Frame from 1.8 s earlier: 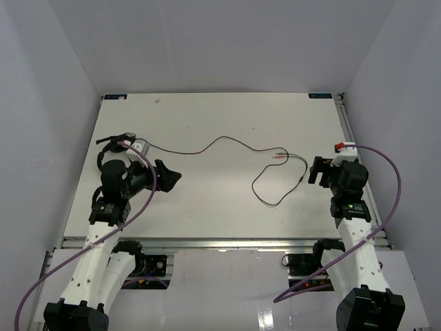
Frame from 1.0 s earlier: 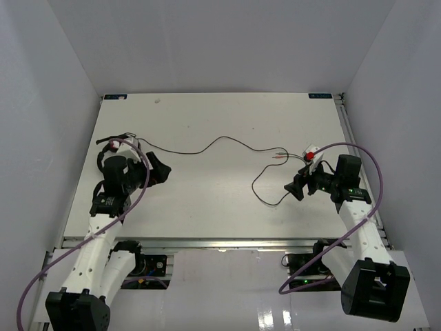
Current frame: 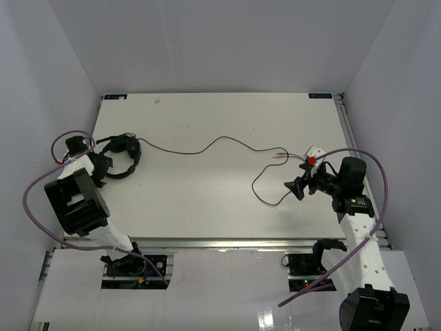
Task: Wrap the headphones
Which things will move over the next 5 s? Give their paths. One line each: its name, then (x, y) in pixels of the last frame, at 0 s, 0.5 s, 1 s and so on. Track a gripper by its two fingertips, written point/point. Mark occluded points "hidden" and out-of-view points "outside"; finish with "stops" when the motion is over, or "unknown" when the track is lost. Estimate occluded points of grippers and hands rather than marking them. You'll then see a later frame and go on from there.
black headphones: (120, 156) (116, 152) (130, 148) (172, 147) (207, 150) (222, 149) (225, 139) (220, 133) (218, 134) (217, 128) (213, 113)
black headphone cable: (241, 162) (239, 162) (243, 162) (250, 164) (259, 165) (266, 167) (267, 166) (264, 165) (263, 165) (263, 163) (263, 157)
robot's left gripper: (103, 183)/(110, 167) (107, 176)/(110, 170) (110, 172)/(111, 171) (150, 152)/(152, 151) (186, 158)/(188, 158) (198, 147)/(200, 147) (201, 138)/(202, 138) (194, 135)/(196, 135) (190, 134)/(192, 134) (190, 134)/(192, 134) (190, 113)/(192, 113)
robot's right gripper: (284, 183)/(298, 166) (284, 182)/(298, 166) (284, 182)/(298, 166) (280, 194)/(290, 174) (277, 196)/(284, 171) (267, 191)/(269, 166) (238, 186)/(235, 160) (226, 185)/(223, 161) (242, 192)/(237, 164) (224, 176)/(226, 151) (216, 176)/(214, 161)

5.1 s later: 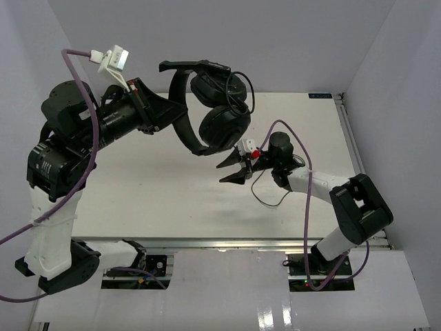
black headphones: (211, 108) (203, 94) (204, 103) (205, 107) (206, 110) (210, 115) (209, 115) (202, 116) (200, 116) (200, 110) (220, 117)
black headphone cable: (263, 155) (261, 152) (260, 154) (261, 155) (261, 156) (262, 158) (261, 158) (259, 159) (256, 161) (259, 160) (260, 165)
robot's left gripper: (185, 106)/(187, 106) (175, 96)/(177, 96) (177, 102)/(179, 102) (179, 106)/(181, 106) (179, 106)/(181, 107) (184, 112)/(186, 112) (184, 112)/(186, 112) (178, 111)/(180, 111) (169, 123)/(171, 123) (171, 118)/(173, 118) (189, 121)/(191, 120)
robot's right gripper: (218, 180)/(216, 167) (224, 185)/(223, 178) (226, 188)/(223, 172) (227, 175)/(224, 162) (231, 174)/(228, 158) (228, 167)/(225, 147) (223, 172)/(220, 154) (222, 172)/(221, 166) (231, 172)/(231, 172) (268, 179)/(268, 179) (270, 167)/(270, 167)

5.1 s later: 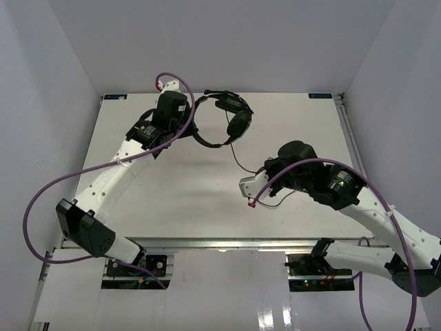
black headphones: (223, 119) (223, 119) (221, 147) (222, 157) (225, 165) (226, 166) (227, 167) (226, 169) (223, 170) (223, 169) (222, 163)
robot's left gripper: (192, 125)/(194, 125) (194, 128)/(196, 127) (193, 156)/(196, 155) (195, 158)/(197, 158) (200, 161)/(202, 161) (202, 162)/(203, 162) (203, 162)/(205, 162) (202, 160)/(204, 161) (199, 162)/(201, 163) (198, 158)/(200, 159) (198, 153)/(200, 154)
robot's right gripper: (265, 163)/(265, 162) (250, 160)/(250, 160) (239, 133)/(239, 133) (231, 122)/(231, 122) (215, 124)/(215, 124) (217, 123)/(217, 123) (212, 122)/(212, 121) (218, 121)/(218, 120) (222, 124)/(222, 123) (224, 127)/(224, 126) (218, 131)/(218, 131)

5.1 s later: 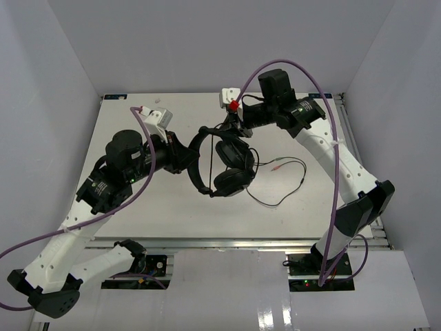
black headphones: (222, 162) (222, 158) (219, 147) (215, 134) (213, 118) (211, 104) (204, 96) (194, 106) (196, 121) (200, 150) (206, 170)
black headphone cable: (256, 164) (254, 165) (248, 162) (242, 158) (240, 153) (238, 148) (234, 146) (231, 151) (231, 155) (231, 163) (234, 171)
robot's left gripper: (197, 153)/(199, 153) (198, 152)/(199, 153) (194, 143)/(196, 143) (184, 134)/(187, 134) (182, 122)/(184, 122) (178, 111)/(180, 111) (171, 105)/(173, 104) (161, 118)/(163, 117) (164, 132)/(167, 132) (171, 157)/(174, 156) (181, 170)/(183, 170)
robot's right gripper: (217, 133)/(217, 132) (214, 150)/(214, 149) (217, 169)/(217, 168) (223, 187)/(222, 186) (227, 202)/(227, 202) (227, 208)/(227, 207) (230, 206)/(230, 206) (239, 192)/(239, 192) (237, 177)/(237, 177) (229, 143)/(229, 143) (218, 133)/(218, 133)

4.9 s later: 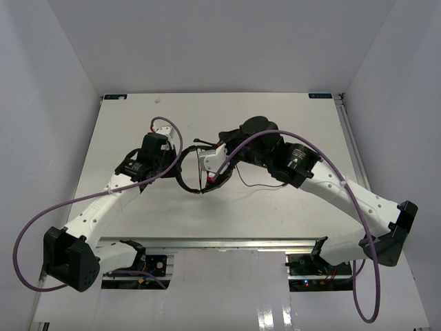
black headphones: (205, 168) (213, 182) (215, 188) (215, 186) (215, 185) (215, 180) (216, 175) (218, 169) (219, 159) (211, 139) (188, 109)
black headphone cable: (234, 170) (234, 178) (236, 180) (240, 177) (242, 176) (243, 174) (243, 171) (243, 168) (241, 163) (230, 152) (211, 134)
robot's left gripper: (179, 169)/(181, 169) (189, 176)/(191, 176) (193, 177)/(195, 178) (192, 175)/(194, 176) (192, 172)/(194, 173) (193, 170)/(194, 171) (193, 162)/(195, 163) (195, 158)/(197, 159) (197, 151)/(199, 151) (190, 141)/(192, 141) (160, 116)/(163, 115)
robot's right gripper: (219, 135)/(219, 135) (213, 134)/(213, 134) (209, 135)/(209, 135) (216, 133)/(216, 133) (221, 134)/(221, 134) (218, 140)/(218, 140) (213, 143)/(213, 143) (212, 147)/(212, 146) (209, 153)/(209, 152) (212, 171)/(212, 170) (220, 190)/(220, 189)

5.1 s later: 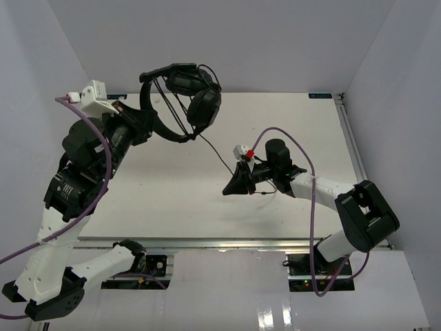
black headphones: (181, 101) (171, 90) (176, 97) (195, 113) (202, 143) (209, 169) (213, 179) (213, 184) (213, 181) stops
black headphone cable: (205, 130) (198, 127) (208, 135) (215, 135) (217, 151) (218, 166) (218, 174) (217, 175) (219, 171) (220, 169) (222, 168)
robot's left gripper: (153, 111)/(155, 110) (142, 108)/(145, 107) (145, 113)/(147, 112) (162, 122)/(164, 121) (176, 152)/(178, 152) (181, 161)/(184, 161) (189, 168)/(191, 169) (189, 172)/(191, 173) (188, 170)/(190, 170) (188, 167)/(190, 168) (190, 163)/(192, 164)
robot's right gripper: (222, 193)/(222, 193) (231, 189)/(231, 189) (252, 181)/(252, 181) (250, 162)/(250, 162) (236, 138)/(236, 138) (225, 128)/(225, 127) (215, 127)/(215, 127) (209, 128)/(209, 128) (217, 124)/(217, 124) (225, 127)/(225, 127) (225, 131)/(225, 131)

